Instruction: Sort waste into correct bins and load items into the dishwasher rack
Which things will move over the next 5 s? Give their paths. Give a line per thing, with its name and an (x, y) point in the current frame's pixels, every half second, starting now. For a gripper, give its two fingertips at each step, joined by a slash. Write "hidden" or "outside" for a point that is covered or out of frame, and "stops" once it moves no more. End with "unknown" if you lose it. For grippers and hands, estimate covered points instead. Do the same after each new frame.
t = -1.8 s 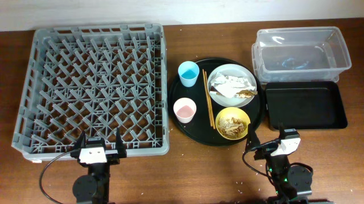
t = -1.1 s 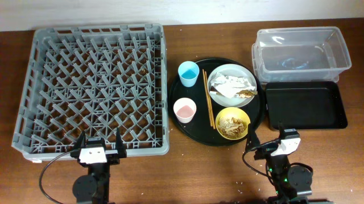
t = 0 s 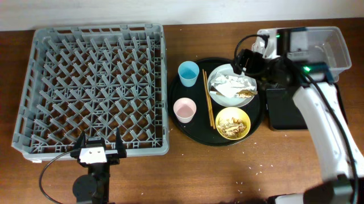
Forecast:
crumpled white napkin: (231, 86) (230, 86) (238, 63) hidden (284, 58) stops
gold-brown wrapper: (237, 93) (234, 93) (230, 83) (286, 45) hidden (297, 65) (297, 65) (297, 65) hidden hidden hidden
yellow bowl: (233, 123) (233, 123) (233, 123) (233, 123) (233, 123) (233, 123) (233, 123) (233, 123) (248, 110) (273, 90) (293, 82)
food scraps: (231, 126) (231, 126) (231, 126) (231, 126) (231, 126) (231, 126) (231, 126) (233, 126) (250, 116) (278, 98) (298, 95)
robot's right gripper: (232, 62)/(256, 71) (226, 79)/(242, 98) (235, 73)/(235, 73) (302, 34)/(303, 36) (267, 52)/(293, 63) (238, 114)/(256, 115) (207, 121)/(218, 119) (216, 124)/(219, 123) (220, 128)/(220, 128) (236, 92)/(237, 92) (292, 81)/(292, 81)

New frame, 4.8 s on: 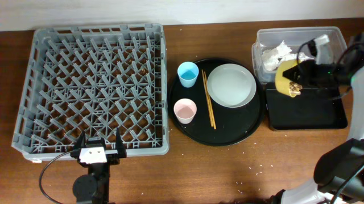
yellow bowl: (288, 78) (300, 88) (307, 88) (291, 91) (236, 117) (239, 119) stops
food scraps: (295, 88) (303, 107) (306, 114) stops
pink cup: (185, 111) (185, 111) (185, 111) (185, 111) (185, 111) (188, 111) (194, 96) (200, 81) (185, 70) (167, 68) (158, 79)
robot's left gripper: (85, 133)/(116, 129) (85, 133)/(116, 129) (85, 133)/(116, 129) (85, 133)/(116, 129) (85, 133)/(116, 129) (85, 133)/(116, 129) (87, 132)/(118, 129) (116, 76)/(138, 75) (157, 93)/(159, 70) (163, 78)/(162, 63) (163, 76)/(162, 66)
robot's right gripper: (283, 74)/(283, 74) (312, 90)/(312, 90) (316, 83)/(316, 83) (297, 76)/(297, 76) (222, 119)/(222, 119) (202, 97)/(214, 96) (203, 109)/(203, 109) (212, 79)/(212, 79) (188, 74)/(188, 74) (172, 68)/(172, 68) (160, 74)/(164, 74)

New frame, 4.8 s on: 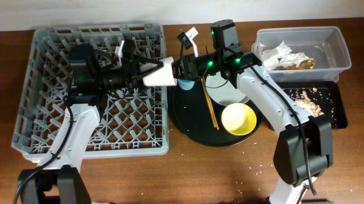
pink cup: (159, 73) (156, 88) (153, 104) (150, 120) (148, 121) (148, 121) (148, 121) (148, 121) (148, 121) hidden hidden
blue cup: (186, 77) (186, 77) (186, 77) (186, 77) (186, 77) (193, 62) (182, 61) (163, 70) (157, 75) (153, 82) (150, 90)
robot's left gripper: (162, 76)/(162, 64) (145, 61)/(144, 56) (130, 88)/(146, 82) (139, 113)/(158, 114) (125, 80)/(153, 75) (135, 81)/(161, 73) (170, 73)/(174, 64) (171, 70)/(171, 64) (132, 83)/(150, 80) (135, 84)/(161, 85) (210, 109)/(226, 114)
robot's right gripper: (164, 74)/(164, 74) (195, 63)/(203, 68) (228, 74)/(253, 75) (230, 77)/(255, 78) (191, 75)/(206, 78) (213, 63)/(213, 63) (193, 57)/(193, 57) (171, 66)/(173, 67) (203, 74)/(224, 78) (214, 72)/(234, 76) (297, 63)/(319, 81)

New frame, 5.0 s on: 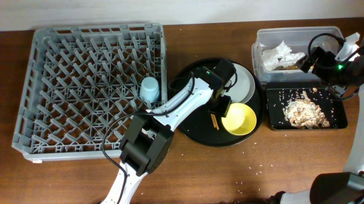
yellow bowl: (239, 119) (236, 113) (150, 40) (136, 34) (142, 45) (146, 53) stops
light grey plate: (230, 84) (230, 84) (230, 84) (230, 84) (230, 84) (231, 86) (234, 87) (136, 47) hidden (121, 46) (121, 46)
robot's left gripper: (210, 109)/(226, 114) (225, 115)/(225, 115) (117, 19)/(117, 19) (127, 34)/(127, 34) (143, 34)/(154, 45) (209, 71)/(230, 80) (219, 78)/(219, 78) (78, 18)/(78, 18) (100, 26)/(100, 26) (120, 28)/(149, 35) (193, 90)/(213, 93)

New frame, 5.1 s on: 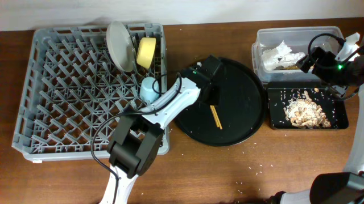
wooden chopstick: (209, 99) (209, 99) (209, 99) (209, 99) (204, 101) (193, 94) (174, 69) (155, 45) (142, 74) (132, 97) (131, 97)
wooden chopstick: (212, 101) (212, 101) (212, 101) (212, 101) (213, 101) (219, 104) (233, 113) (246, 122) stops
robot's left gripper: (194, 96)/(213, 98) (196, 106)/(211, 107) (192, 106)/(210, 108) (194, 105)/(215, 108) (194, 110)/(215, 111) (199, 115)/(205, 115) (196, 111)/(196, 111) (155, 47)/(155, 47) (129, 105)/(129, 105) (128, 68)/(145, 69) (127, 69)/(143, 71)

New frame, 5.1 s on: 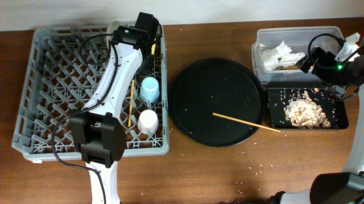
crumpled white napkin: (284, 58) (284, 58) (284, 58) (284, 58) (284, 58) (284, 53) (284, 48) (283, 44) stops
gold-brown wrapper: (297, 65) (297, 65) (297, 65) (297, 65) (297, 65) (295, 63) (293, 60) stops
food scraps: (307, 113) (307, 113) (307, 113) (307, 113) (307, 113) (306, 109) (305, 104) (304, 101) stops
wooden chopstick: (246, 122) (246, 122) (246, 122) (246, 122) (246, 122) (204, 96) (162, 69) (129, 51) (130, 64) (132, 76) (133, 87)
clear plastic bin: (301, 54) (301, 54) (301, 54) (301, 54) (301, 54) (301, 49) (300, 45) (299, 41) stops
black rectangular tray: (308, 105) (308, 105) (308, 105) (308, 105) (308, 105) (308, 102) (308, 98) (308, 95) stops
robot's left gripper: (125, 69)/(141, 72) (123, 66)/(138, 69) (135, 54)/(151, 59) (232, 100)/(234, 119) (236, 118)/(236, 121) (235, 120)/(235, 120) (215, 77)/(215, 77) (131, 63)/(131, 63) (130, 88)/(130, 88) (112, 82)/(141, 81) (48, 63)/(98, 64)
robot's right gripper: (297, 64)/(320, 82) (297, 64)/(320, 82) (297, 64)/(320, 82) (297, 64)/(320, 82) (297, 64)/(320, 82) (297, 64)/(320, 82) (297, 64)/(320, 82) (297, 64)/(320, 82) (297, 64)/(320, 82) (297, 64)/(320, 82) (287, 63)/(311, 79)

